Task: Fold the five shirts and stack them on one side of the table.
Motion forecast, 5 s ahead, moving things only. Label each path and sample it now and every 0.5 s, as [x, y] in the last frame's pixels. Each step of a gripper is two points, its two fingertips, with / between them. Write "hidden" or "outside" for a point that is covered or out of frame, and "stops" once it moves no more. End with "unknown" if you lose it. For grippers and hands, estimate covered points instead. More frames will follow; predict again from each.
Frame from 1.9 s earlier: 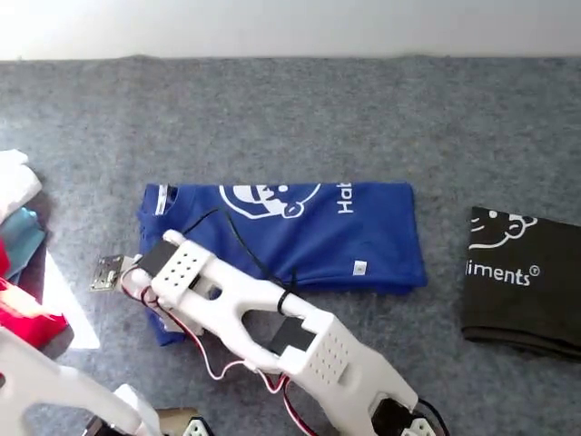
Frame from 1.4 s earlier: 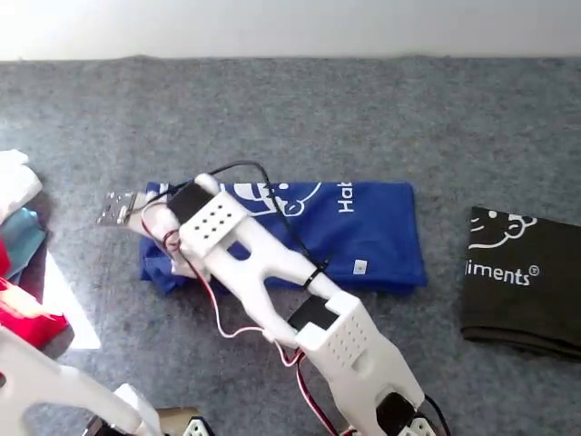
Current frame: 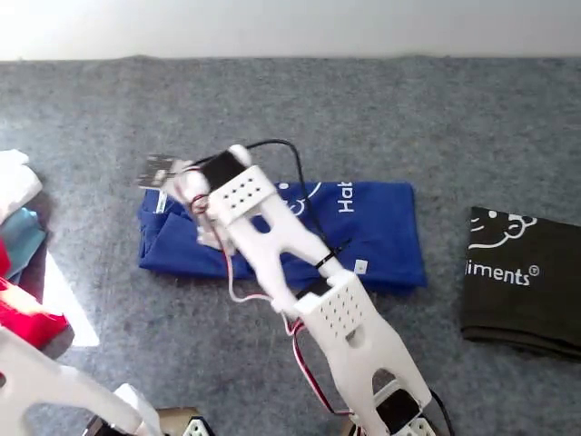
right gripper: [221, 240]/[228, 233] [227, 222]/[235, 213] [192, 235]/[199, 224] [170, 250]/[175, 239] [195, 255]/[203, 245] [275, 244]/[293, 236] [355, 233]/[383, 227] [385, 231]/[412, 227] [383, 235]/[400, 233] [363, 234]/[374, 231] [319, 223]/[328, 219]

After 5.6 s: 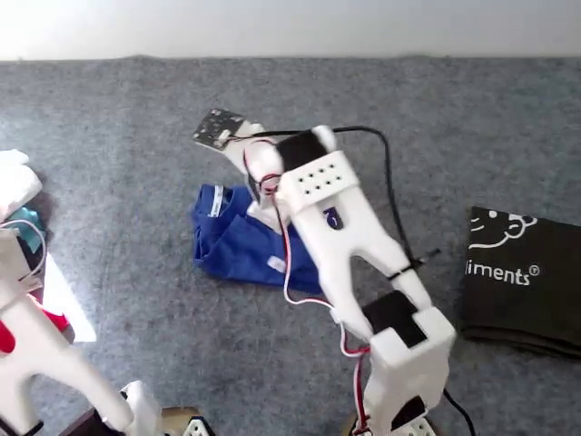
dark blue printed shirt: [271, 233] [259, 228] [257, 227] [255, 228] [253, 229] stops
right gripper: [265, 211]/[272, 203] [225, 202]/[232, 195] [209, 203]/[216, 196] [200, 209]/[206, 201] [191, 214]/[197, 206] [188, 223]/[197, 207] [190, 226]/[202, 203] [187, 216]/[203, 191] [170, 216]/[186, 190] [212, 191]/[232, 169] [222, 240]/[239, 220]

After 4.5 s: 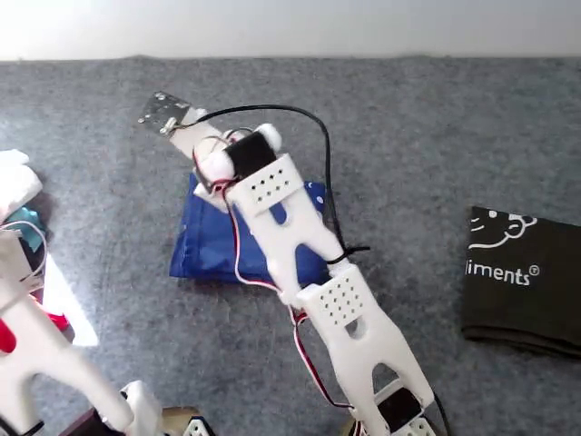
dark blue printed shirt: [251, 228] [250, 230] [250, 232] [250, 232] [250, 232] [250, 232] [286, 241] [320, 248] [327, 234] [333, 223] [333, 222]
left gripper: [18, 295]/[27, 263] [18, 295]/[27, 263] [18, 295]/[27, 263] [18, 295]/[27, 263] [18, 295]/[27, 263] [18, 295]/[27, 263] [18, 295]/[27, 263] [18, 295]/[27, 263] [18, 295]/[27, 263] [19, 295]/[29, 264] [24, 292]/[38, 269]
right gripper: [209, 189]/[229, 167] [224, 236]/[241, 216] [219, 253]/[236, 233] [233, 250]/[258, 231] [252, 262]/[284, 245] [269, 263]/[290, 252] [322, 259]/[337, 249] [370, 250]/[380, 240] [369, 216]/[388, 201] [362, 188]/[391, 173] [325, 198]/[369, 206]

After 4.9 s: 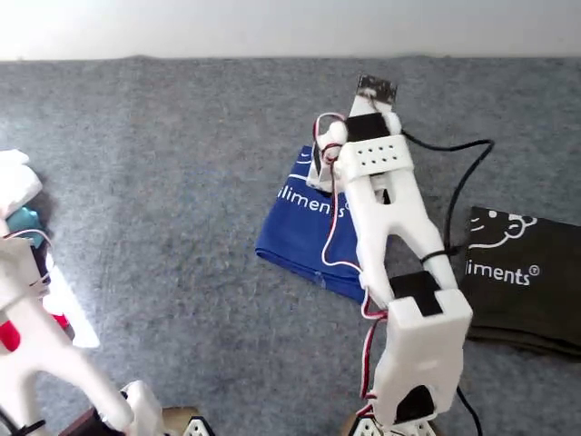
dark blue printed shirt: [333, 223] [335, 220] [340, 217] [354, 218] [418, 214] [489, 248] [509, 265] [516, 275] stops
left gripper: [24, 292]/[38, 269] [24, 292]/[38, 269] [24, 292]/[38, 269] [24, 292]/[38, 269] [24, 292]/[38, 269] [24, 292]/[38, 269] [23, 292]/[36, 267] [22, 291]/[33, 266] [22, 291]/[33, 265] [22, 291]/[33, 265] [7, 295]/[27, 302]
right gripper: [325, 196]/[370, 204] [322, 208]/[358, 214] [339, 209]/[355, 213] [358, 213]/[370, 215] [419, 196]/[431, 198] [497, 229]/[508, 232] [524, 242]/[541, 247] [538, 246]/[561, 253] [531, 250]/[556, 256] [537, 242]/[563, 248] [513, 286]/[536, 292]

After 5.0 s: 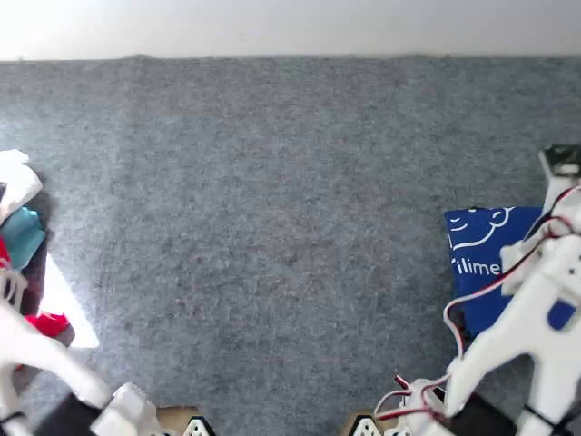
red shirt: [20, 307] [23, 306] [35, 289] [90, 230] [231, 215] [313, 237] [283, 251] [253, 266] [247, 269] stops
light blue shirt: [16, 240] [16, 240] [16, 245] [17, 268] stops
left gripper: [7, 295]/[27, 302] [29, 301]/[56, 318] [75, 263]/[85, 269] [195, 161]/[206, 168] [305, 122]/[312, 124] [282, 138]/[293, 133] [216, 189]/[242, 192] [149, 240]/[190, 252] [175, 252]/[210, 267] [224, 254]/[248, 272] [264, 256]/[278, 276]
right gripper: [513, 286]/[536, 292] [504, 304]/[525, 309] stops

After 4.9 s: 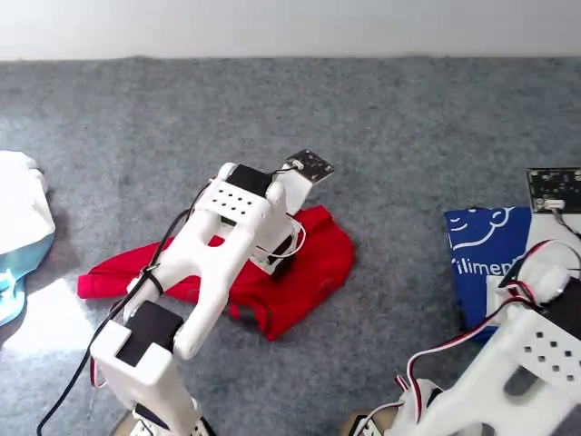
red shirt: [247, 269] [247, 269] [247, 269] [247, 269] [259, 257] [272, 161] [248, 185] [211, 271] [208, 282] [198, 286] [197, 288]
left gripper: [263, 256]/[278, 275] [268, 256]/[281, 279] [261, 254]/[273, 277] [271, 260]/[277, 267] [281, 177]/[290, 183] [250, 54]/[263, 55] [200, 63]/[213, 66] [138, 162]/[147, 170] [87, 257]/[93, 267] [60, 296]/[65, 307] [54, 303]/[60, 313]
right gripper: [504, 304]/[525, 309] [504, 304]/[525, 309] [504, 304]/[525, 309] [504, 304]/[525, 309] [504, 304]/[525, 309] [499, 309]/[520, 313] [486, 312]/[507, 315] [449, 312]/[470, 310] [340, 304]/[360, 291] [263, 300]/[283, 283] [236, 336]/[256, 316]

